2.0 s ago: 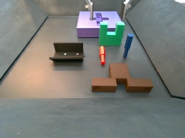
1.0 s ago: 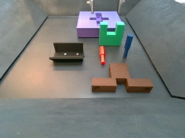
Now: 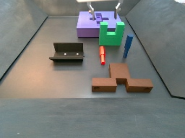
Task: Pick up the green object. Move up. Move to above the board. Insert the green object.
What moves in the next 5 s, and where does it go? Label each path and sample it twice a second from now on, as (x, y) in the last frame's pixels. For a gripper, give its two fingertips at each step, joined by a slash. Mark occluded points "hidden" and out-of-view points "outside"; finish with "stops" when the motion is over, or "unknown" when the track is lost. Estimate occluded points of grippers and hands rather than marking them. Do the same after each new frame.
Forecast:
gripper: (93, 19)/(114, 18) (93, 24)/(113, 23) (93, 27)/(112, 27) (93, 30)/(112, 29) (93, 29)/(112, 28) (93, 30)/(111, 28) (93, 30)/(112, 28) (94, 31)/(112, 29) (94, 31)/(112, 29) (99, 30)/(107, 29) (100, 28)/(108, 27)

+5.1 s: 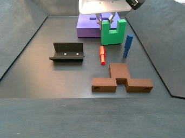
green U-shaped block: (113, 33) (113, 32) hidden hidden hidden hidden hidden (102, 2) (100, 6) (99, 8) (98, 10)
gripper: (100, 28)/(108, 28) (100, 27)/(108, 27) (100, 17)/(109, 17) outside outside outside outside outside outside (88, 1)/(95, 2) (86, 4)/(93, 4)

